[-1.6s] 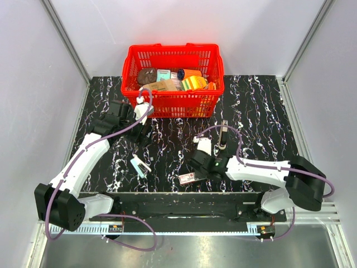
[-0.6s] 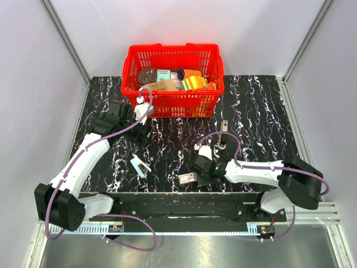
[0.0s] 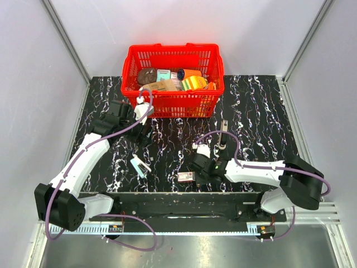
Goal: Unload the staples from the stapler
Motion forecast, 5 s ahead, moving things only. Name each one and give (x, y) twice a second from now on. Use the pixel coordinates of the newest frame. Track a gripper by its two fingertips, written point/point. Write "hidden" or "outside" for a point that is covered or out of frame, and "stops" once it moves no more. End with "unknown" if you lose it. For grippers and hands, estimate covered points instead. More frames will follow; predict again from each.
left gripper: (143, 147)/(150, 143) (143, 148)/(150, 144) (143, 149)/(150, 144) (143, 149)/(150, 144) (143, 150)/(150, 145) (143, 150)/(150, 145) (143, 150)/(150, 145) (150, 157)/(157, 149) (149, 161)/(157, 154) stops
right gripper: (197, 184)/(197, 178) (197, 184)/(197, 178) (197, 184)/(196, 178) (196, 182)/(196, 177) (195, 178)/(194, 173) (195, 178)/(195, 173) (195, 178)/(195, 174) (205, 170)/(204, 166) (196, 164)/(195, 161) (198, 162)/(197, 158) (199, 162)/(198, 158)

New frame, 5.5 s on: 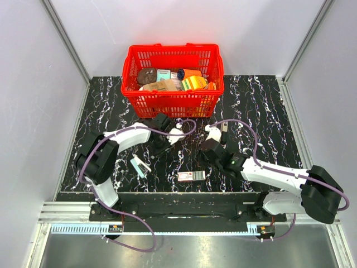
left gripper: (156, 156)/(164, 151) (151, 159)/(156, 154) (151, 160)/(153, 155) (151, 162)/(152, 153) (152, 162)/(153, 153) (152, 160)/(153, 154) (152, 159)/(153, 155) (152, 156)/(153, 153) (156, 137)/(158, 133) (151, 157)/(154, 151) (152, 157)/(154, 152)
right gripper: (201, 162)/(200, 159) (201, 162)/(200, 159) (201, 162)/(200, 158) (201, 162)/(200, 158) (201, 162)/(200, 158) (201, 162)/(200, 158) (201, 162)/(200, 158) (200, 160)/(199, 156) (200, 152)/(199, 148) stops

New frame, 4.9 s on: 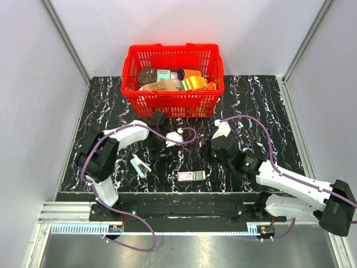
left gripper: (152, 157)/(155, 152) (152, 156)/(154, 152) (152, 154)/(153, 152) (161, 139)/(161, 137) (175, 114)/(175, 112) (180, 108)/(180, 106) (174, 119)/(176, 117) (160, 139)/(162, 137) (157, 141)/(159, 139) stops
right gripper: (201, 154)/(200, 150) (201, 154)/(200, 150) (201, 154)/(200, 150) (196, 148)/(196, 144) (189, 137)/(188, 135) (182, 126)/(182, 124) (190, 134)/(191, 131) (198, 133)/(196, 131) (195, 134)/(193, 132) (199, 135)/(197, 132) (201, 133)/(199, 131)

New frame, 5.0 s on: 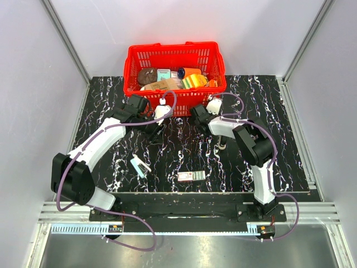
left gripper: (155, 143)/(157, 141) (155, 143)/(157, 141) (152, 143)/(155, 141) (152, 143)/(154, 142) (152, 145)/(154, 143) (154, 153)/(156, 151) stops
right gripper: (201, 133)/(199, 131) (202, 132)/(200, 130) (204, 135)/(202, 132) (202, 148)/(200, 146) (204, 160)/(202, 158) (201, 170)/(199, 167) (192, 176)/(191, 173) stops

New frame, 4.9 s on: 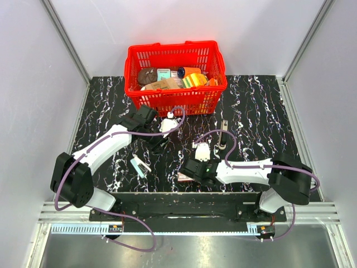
left gripper: (154, 153)/(156, 151) (157, 156)/(159, 154) (161, 171)/(162, 167) (165, 175)/(166, 171) (164, 179)/(165, 175) (167, 182)/(168, 178) (168, 183)/(170, 178) (169, 182)/(170, 177) (167, 177)/(168, 173) stops
right gripper: (187, 177)/(186, 174) (204, 167)/(202, 164) (210, 176)/(209, 173) (209, 176)/(208, 173) (209, 178)/(208, 174) (209, 178)/(208, 175) (210, 178)/(209, 175) (211, 178)/(210, 175) (204, 179)/(203, 176) (197, 182)/(196, 179) (197, 184)/(197, 180)

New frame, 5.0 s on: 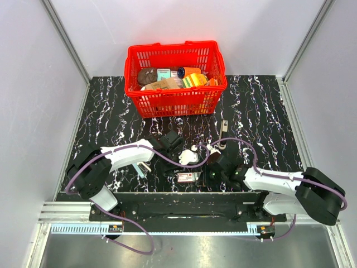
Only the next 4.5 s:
right gripper: (197, 184)/(197, 180) (197, 183)/(196, 179) (197, 182)/(196, 179) (200, 180)/(199, 177) (204, 177)/(203, 173) (199, 181)/(199, 177) (199, 181)/(198, 178) (203, 179)/(203, 175) (205, 180)/(205, 176) (202, 179)/(202, 176)

